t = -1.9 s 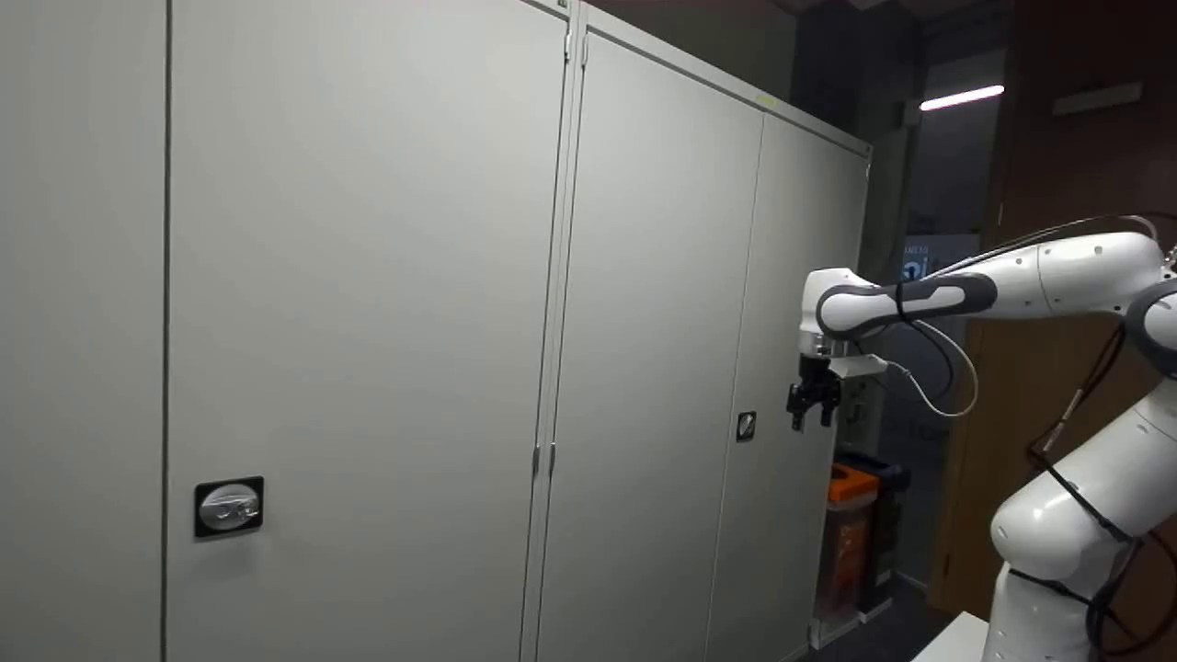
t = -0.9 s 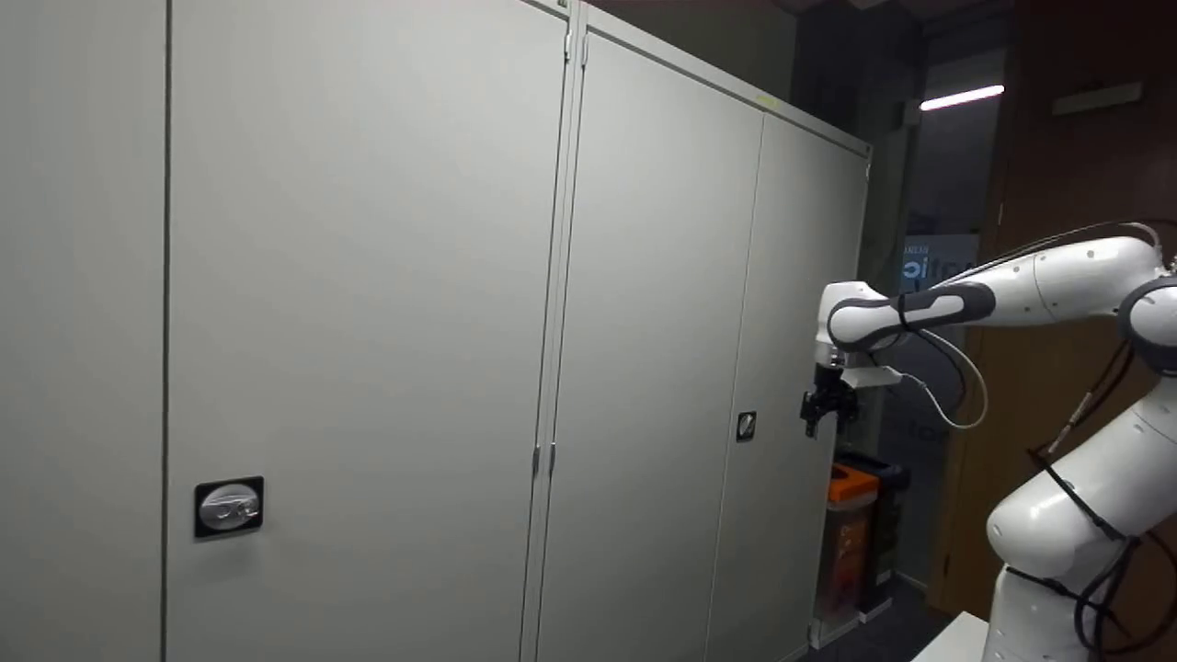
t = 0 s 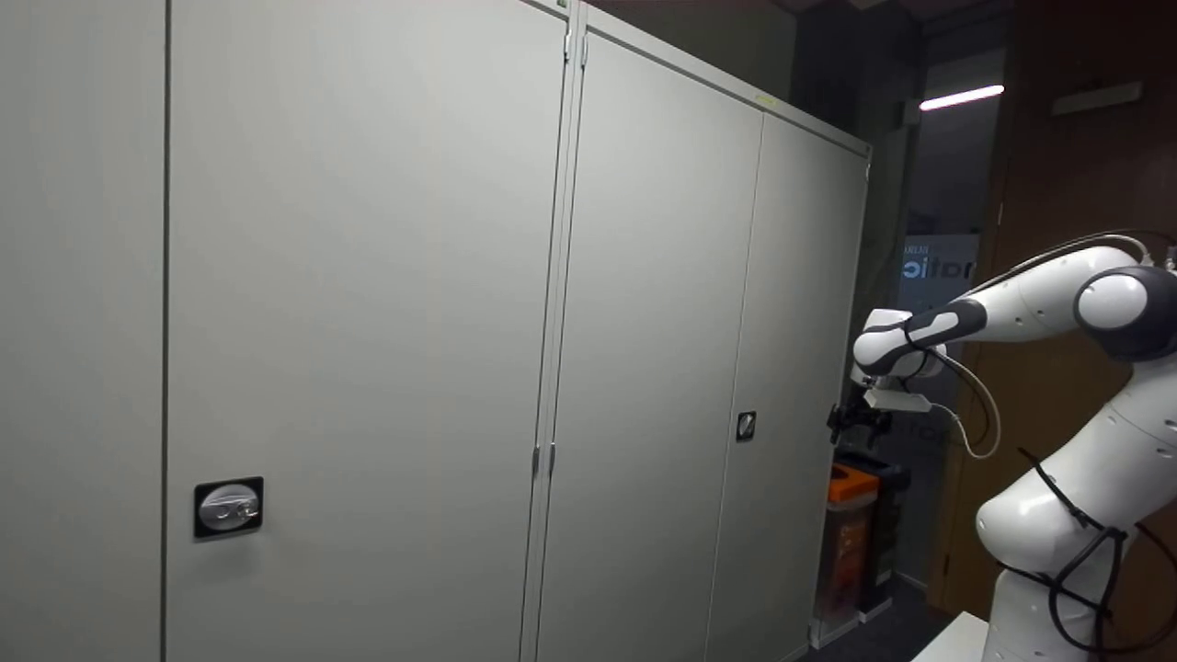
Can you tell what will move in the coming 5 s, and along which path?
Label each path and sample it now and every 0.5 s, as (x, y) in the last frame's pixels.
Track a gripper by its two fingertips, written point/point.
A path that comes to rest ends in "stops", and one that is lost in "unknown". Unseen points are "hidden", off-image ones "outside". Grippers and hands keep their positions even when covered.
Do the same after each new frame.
gripper: (867, 447)/(835, 445) (866, 459)/(834, 453) (858, 464)/(829, 455) (848, 465)/(823, 453) (842, 458)/(821, 448) (842, 460)/(823, 454) (844, 451)/(827, 447) (842, 449)/(826, 444) (842, 448)/(826, 445) (837, 446)/(821, 443) (827, 442)/(810, 435)

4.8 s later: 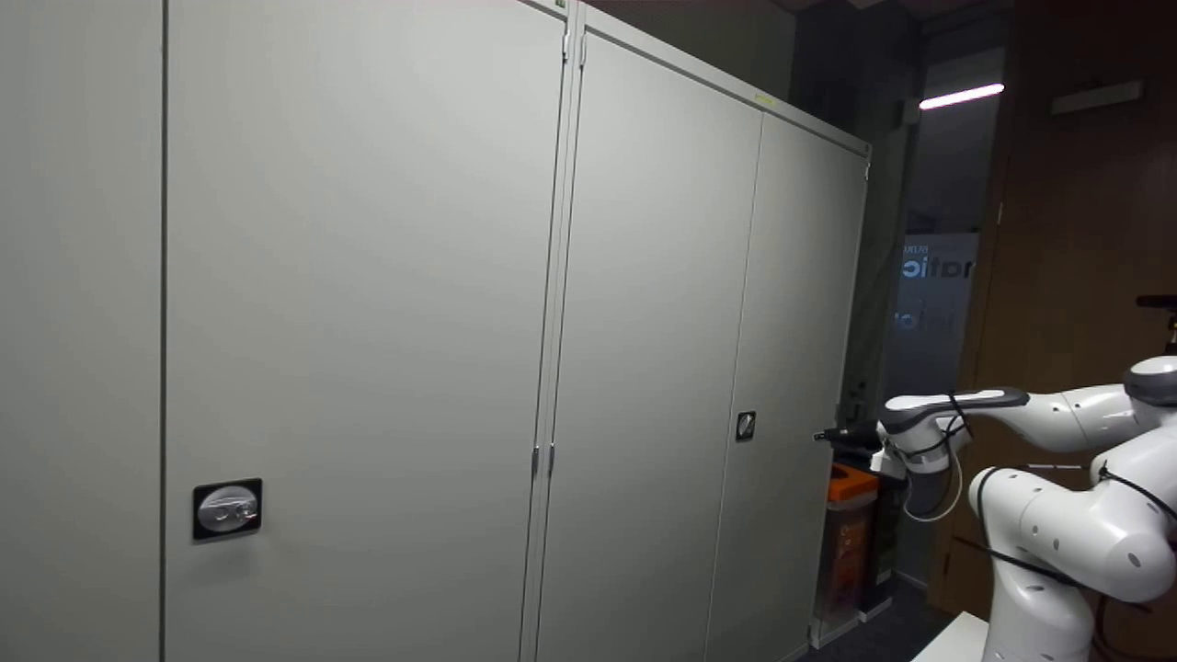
gripper: (830, 443)/(813, 438) (830, 438)/(812, 431) (838, 430)/(821, 419) (834, 430)/(818, 418) (823, 429)/(809, 416) (813, 430)/(800, 417) (805, 434)/(793, 420) (798, 433)/(786, 419) (789, 431)/(776, 418) stops

